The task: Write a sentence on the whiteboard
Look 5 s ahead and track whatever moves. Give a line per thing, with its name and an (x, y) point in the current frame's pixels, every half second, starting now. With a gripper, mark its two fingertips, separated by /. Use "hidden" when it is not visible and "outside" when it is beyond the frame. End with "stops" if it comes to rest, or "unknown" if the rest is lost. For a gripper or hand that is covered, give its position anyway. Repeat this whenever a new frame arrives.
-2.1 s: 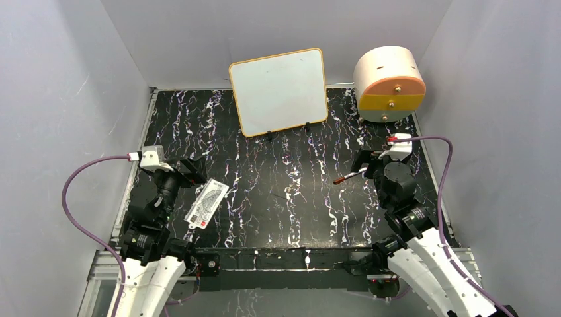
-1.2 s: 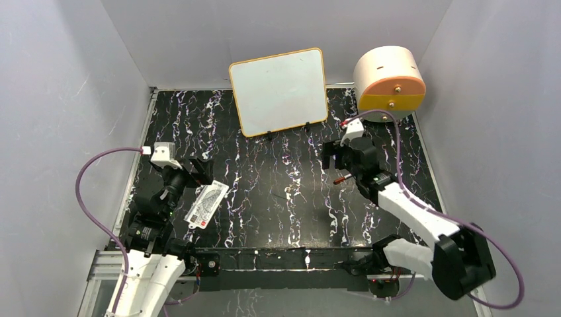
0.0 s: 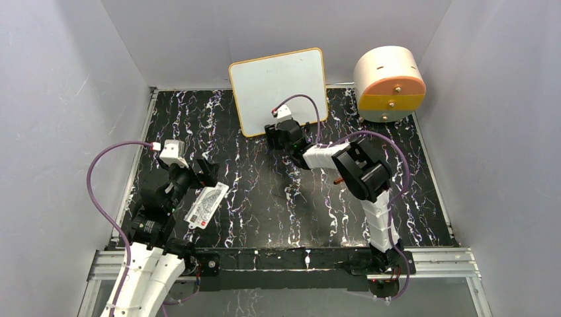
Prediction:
yellow-framed whiteboard: (280, 92) (279, 93) (280, 97) (280, 116) (279, 136) (278, 146) stops
robot's left gripper: (193, 160)/(218, 162) (193, 161)/(219, 162) (193, 161)/(219, 162) (191, 161)/(217, 162) (189, 161)/(215, 162) (187, 161)/(213, 161) (186, 162)/(212, 162) (195, 163)/(220, 166) (200, 164)/(226, 169) stops
robot's right gripper: (268, 137)/(281, 133) (268, 133)/(273, 132) (272, 139)/(274, 138) (273, 160)/(276, 159) (272, 185)/(275, 184) (273, 194)/(278, 192) (280, 191)/(301, 181) (318, 174)/(343, 173) (355, 163)/(375, 170) (352, 165)/(366, 171) (356, 169)/(362, 173)

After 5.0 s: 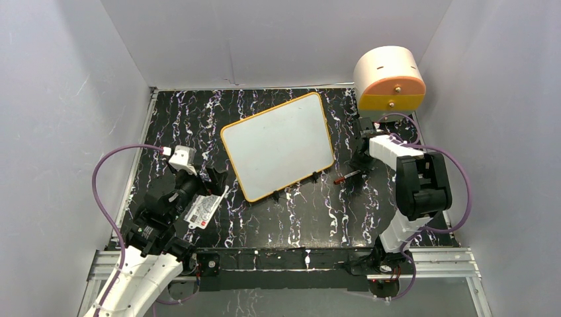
white marker: (352, 175) (352, 179) (342, 178) (333, 160) (328, 155) (327, 154) (327, 153) (323, 154) (317, 158) (314, 167) (316, 170)
red marker cap: (338, 180) (345, 189) (338, 189) (327, 177) (321, 171) hidden hidden hidden hidden hidden hidden
robot's left gripper: (203, 164)/(228, 170) (210, 166)/(234, 172) (228, 170)/(248, 173) (258, 175)/(276, 178) (291, 168)/(309, 173) (308, 167)/(322, 175) (317, 168)/(320, 170) (307, 171)/(309, 173) (287, 177)/(289, 179) (287, 181)/(288, 183) (293, 178)/(293, 181)
robot's right gripper: (356, 169)/(362, 173) (356, 172)/(357, 173) (345, 168)/(346, 169) (334, 152)/(335, 152) (330, 146)/(331, 146) (330, 146)/(331, 146) (329, 146)/(330, 147) (321, 149)/(331, 153) (314, 158)/(325, 157) (311, 163)/(317, 162) (311, 168)/(314, 167)

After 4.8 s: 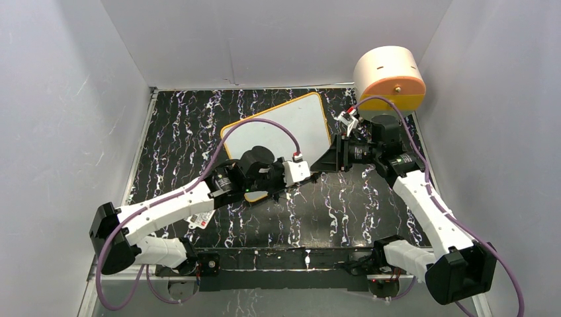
white marker: (316, 170) (317, 171) (319, 172) (320, 173) (318, 172) (319, 168) (332, 160) (344, 157) (347, 159) (344, 161) (340, 160)
robot's left gripper: (292, 178)/(292, 181) (294, 177)/(294, 180) (296, 177)/(296, 179) (296, 177)/(296, 179) (296, 174)/(296, 177) (278, 167)/(279, 169) (243, 122)/(245, 123) (199, 126)/(201, 126) (197, 153)/(199, 153) (196, 157)/(199, 157) (193, 157)/(199, 156)
robot's right gripper: (310, 167)/(315, 166) (311, 169)/(313, 168) (311, 172)/(312, 171) (311, 173)/(312, 173) (313, 172)/(314, 171) (323, 167)/(324, 166) (336, 159)/(338, 158) (345, 158)/(347, 157) (346, 161)/(348, 160) (344, 161)/(346, 160) (341, 162)/(343, 160)

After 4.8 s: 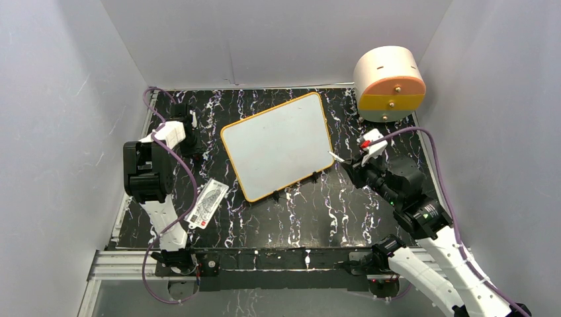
yellow-framed whiteboard: (278, 146) (278, 146) (278, 146) (278, 146) (278, 146) (279, 147) (287, 152) stops
white marker: (343, 161) (336, 158) (323, 157) (311, 157) (300, 157) (296, 158) (296, 154) (293, 155) (289, 155) (284, 154) (280, 154)
robot's left gripper: (193, 157)/(199, 156) (190, 135)/(199, 133) (208, 115)/(215, 114) (227, 121)/(232, 122) (236, 129)/(238, 129) (244, 132)/(244, 133) (255, 134)/(255, 135) (246, 127)/(249, 130) (240, 127)/(243, 130) (242, 131)/(244, 132) (245, 134)/(245, 134)
robot's right gripper: (342, 162)/(344, 160) (336, 158)/(338, 157) (325, 155)/(327, 154) (310, 157)/(311, 155) (298, 158)/(300, 156) (295, 158)/(297, 157) (296, 155)/(298, 153) (293, 156)/(295, 154) (290, 156)/(291, 154) (284, 155)/(285, 153) (279, 155)/(281, 153)

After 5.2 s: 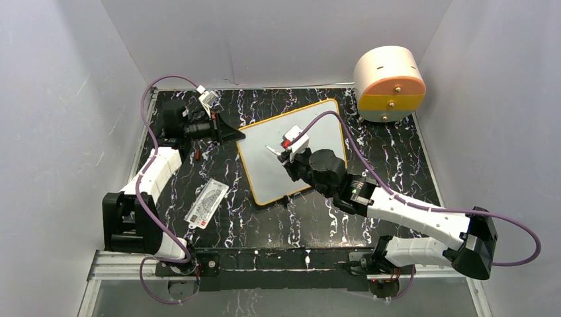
robot's right gripper: (279, 155)/(280, 153) (279, 156)/(281, 154) (276, 155)/(279, 153) (273, 154)/(275, 152) (262, 153)/(264, 151) (258, 153)/(260, 151) (256, 150)/(258, 148) (254, 151)/(256, 149) (255, 151)/(257, 149) (258, 157)/(260, 155) (259, 161)/(261, 159)

